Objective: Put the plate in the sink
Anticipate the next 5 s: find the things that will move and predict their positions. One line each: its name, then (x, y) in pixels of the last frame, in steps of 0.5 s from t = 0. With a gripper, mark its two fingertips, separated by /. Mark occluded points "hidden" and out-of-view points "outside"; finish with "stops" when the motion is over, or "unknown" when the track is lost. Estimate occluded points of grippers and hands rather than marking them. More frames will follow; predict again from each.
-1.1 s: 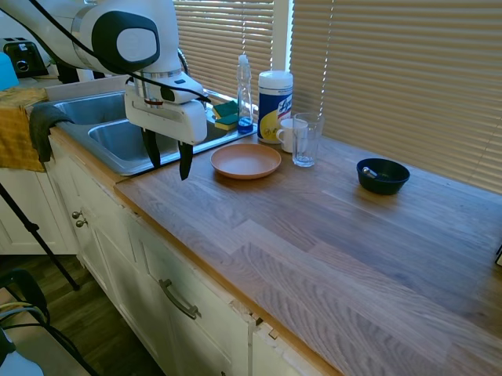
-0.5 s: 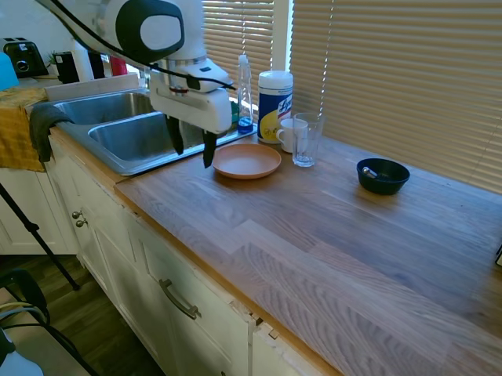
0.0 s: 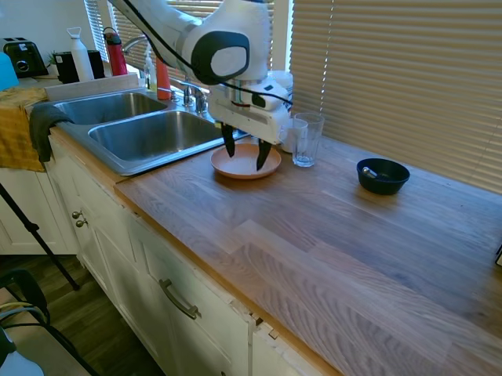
orange plate: (246, 161) (246, 161) (244, 160) (243, 159) (242, 159) (236, 158) (230, 158) (222, 148) (190, 120) (158, 114) (144, 129)
gripper: (260, 166)/(235, 154) (284, 171)/(258, 159) (278, 171)/(252, 157) (274, 173)/(248, 158) (269, 172)/(249, 161) (262, 171)/(254, 167) (259, 166)/(258, 166) (253, 154)/(253, 154) (215, 119)/(215, 119) (185, 111)/(185, 111) (169, 126)/(169, 126)

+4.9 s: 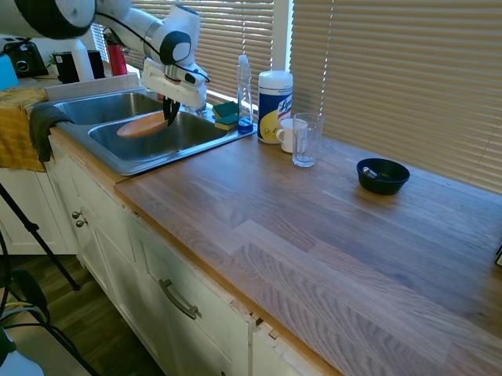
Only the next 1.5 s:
orange plate: (144, 125) (147, 150) (150, 162) (150, 166)
gripper: (169, 121)/(169, 121) (168, 152)/(168, 152) (169, 153)/(169, 153) (177, 144)/(168, 140)

